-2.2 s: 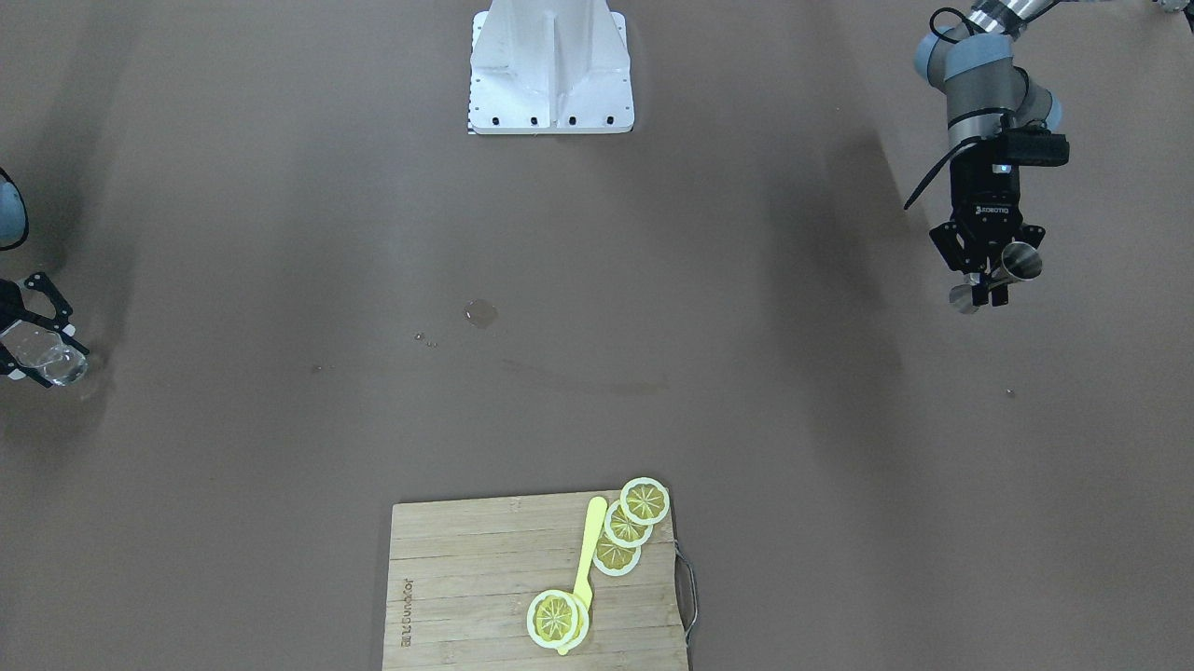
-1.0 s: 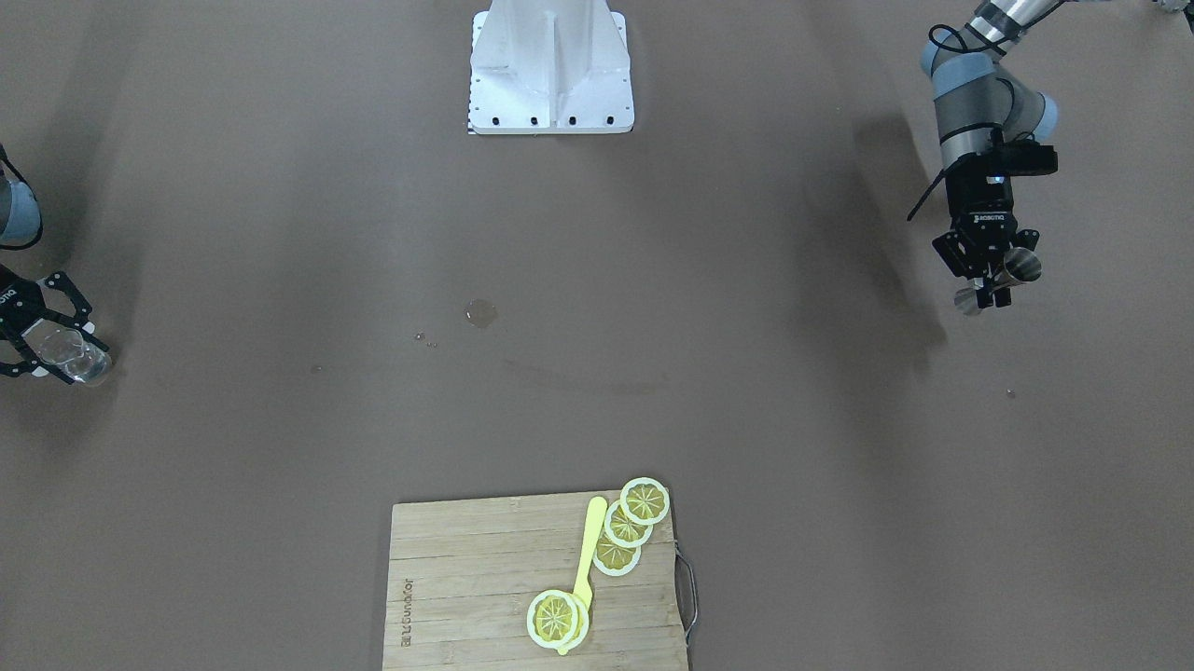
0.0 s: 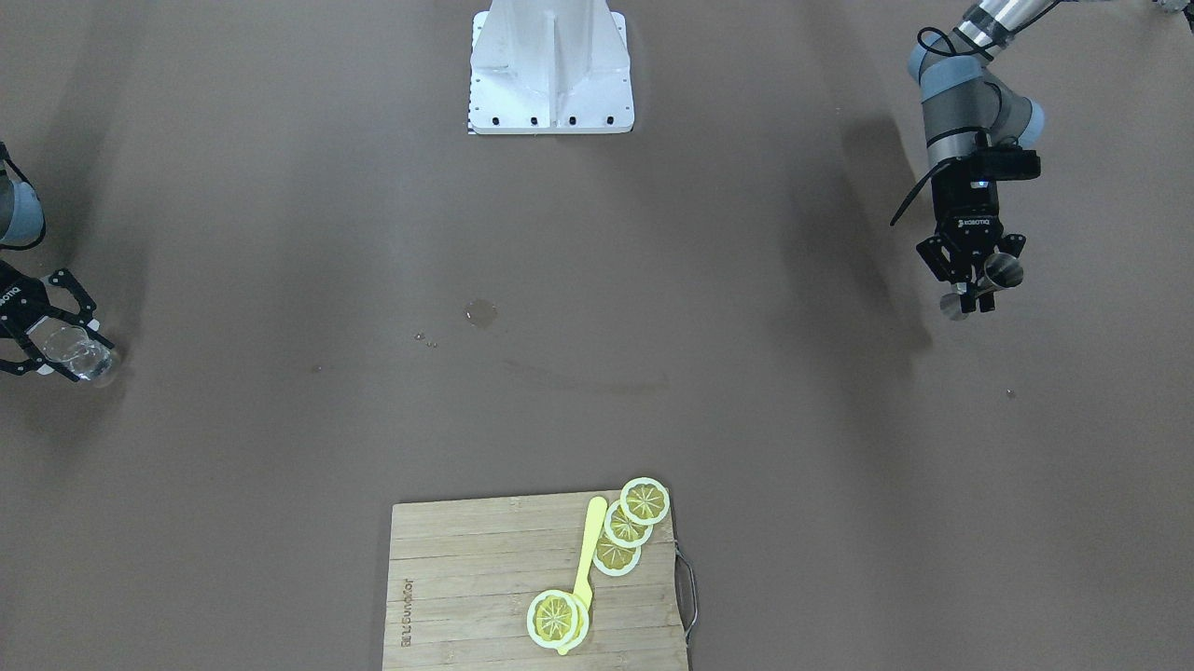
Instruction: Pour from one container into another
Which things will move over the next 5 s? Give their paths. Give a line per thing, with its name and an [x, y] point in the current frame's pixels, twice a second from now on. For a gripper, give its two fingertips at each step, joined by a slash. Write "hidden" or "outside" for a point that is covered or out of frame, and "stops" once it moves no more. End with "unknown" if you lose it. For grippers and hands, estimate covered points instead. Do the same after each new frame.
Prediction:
metal jigger: [983, 287] [974, 294] [966, 299] [959, 303] [953, 306] stops
robot's left gripper: [987, 314]/[972, 314] [977, 319]/[962, 320] [969, 327]/[954, 328] [962, 330]/[948, 330] [956, 333]/[942, 333] [953, 335]/[938, 335] [964, 333]/[927, 333] [975, 325]/[913, 326] [977, 322]/[914, 323] [988, 308]/[924, 309] [995, 285]/[930, 285]
robot's right gripper: [109, 350]/[79, 378] [113, 334]/[58, 385] [112, 331]/[55, 383] [81, 313]/[24, 365] outside outside outside outside outside outside outside

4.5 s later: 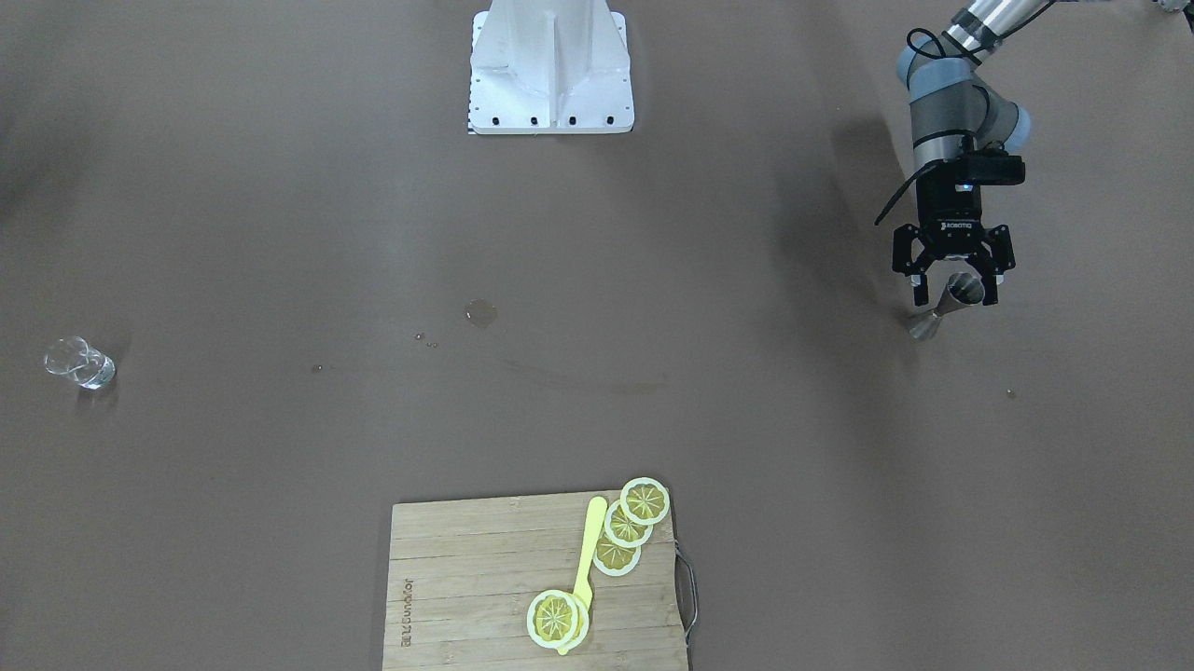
robot's left gripper: [989, 307]/[925, 307] [997, 281]/[931, 281] [994, 252]/[928, 251] [990, 234]/[922, 232] [977, 212]/[905, 203] [971, 221]/[896, 204] [963, 275]/[882, 251] [995, 305]/[910, 279] [1059, 321]/[974, 291] [1106, 324]/[1027, 289] outside/[1120, 284]

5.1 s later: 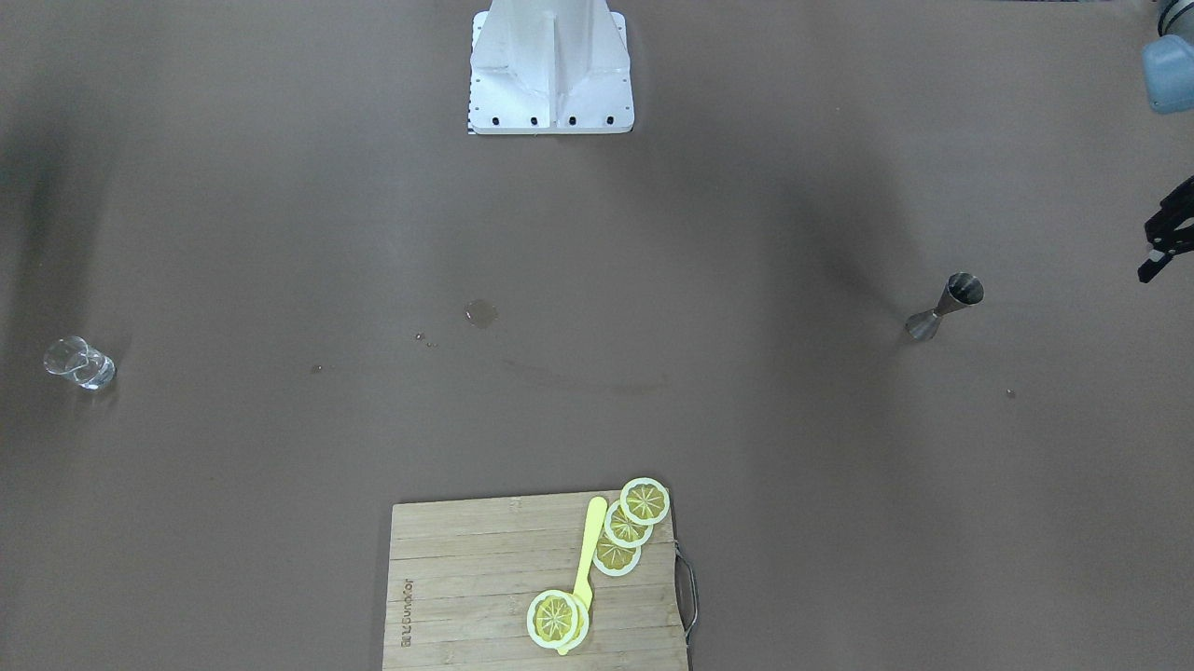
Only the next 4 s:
robot's left gripper: outside/[1144, 280] outside outside outside stops

